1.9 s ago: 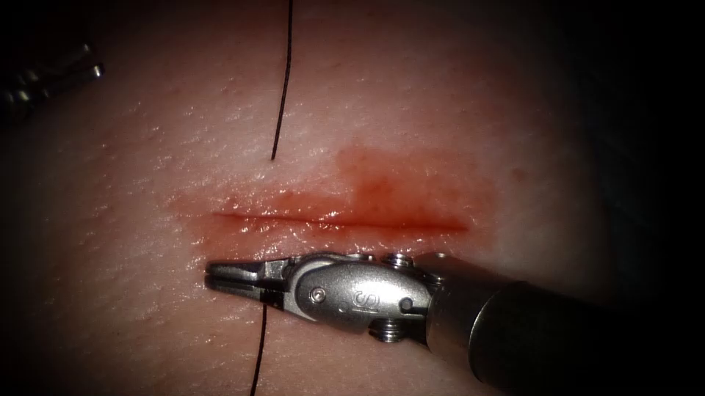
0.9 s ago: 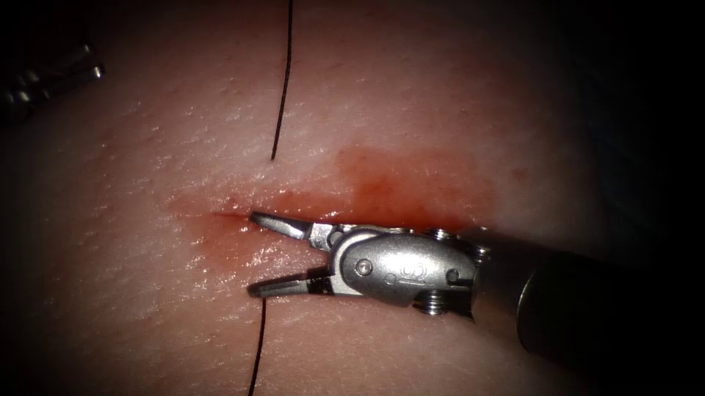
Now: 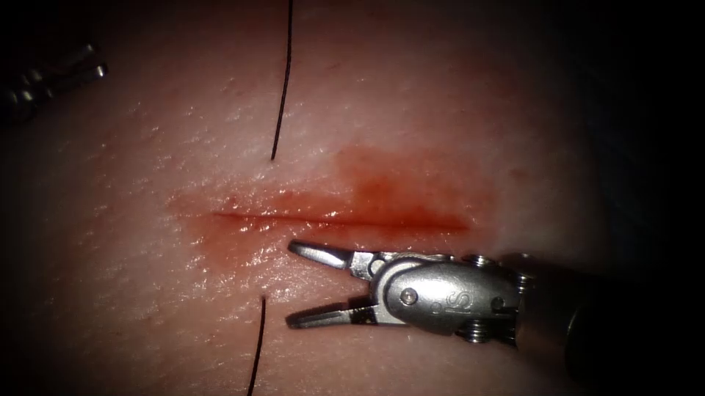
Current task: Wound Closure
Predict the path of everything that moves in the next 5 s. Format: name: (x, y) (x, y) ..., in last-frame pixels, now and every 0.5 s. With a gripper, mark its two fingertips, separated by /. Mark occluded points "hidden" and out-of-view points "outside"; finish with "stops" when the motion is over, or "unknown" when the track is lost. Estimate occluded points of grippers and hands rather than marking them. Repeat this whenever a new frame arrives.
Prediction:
right gripper: (290, 245)/(287, 321) (252, 263)/(254, 337) (243, 280)/(245, 322) (235, 297)/(236, 308) (262, 340)/(263, 350) outside outside outside outside (335, 284)/(361, 358) (295, 272)/(317, 344)

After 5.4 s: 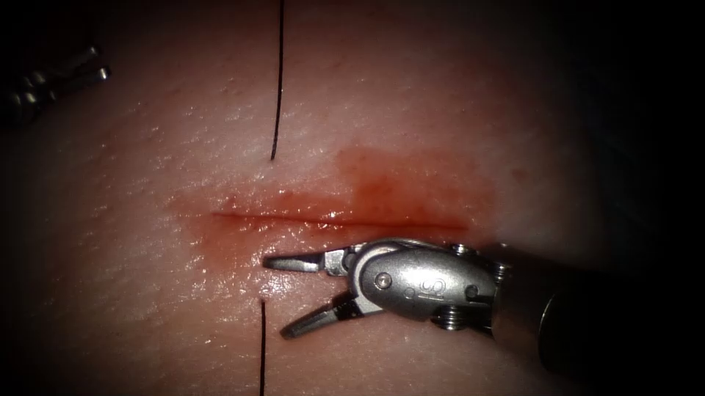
right gripper: (263, 262)/(282, 333) (235, 264)/(253, 335) (223, 284)/(235, 331) (236, 342)/(240, 352) (246, 385)/(250, 394) outside outside outside outside outside outside

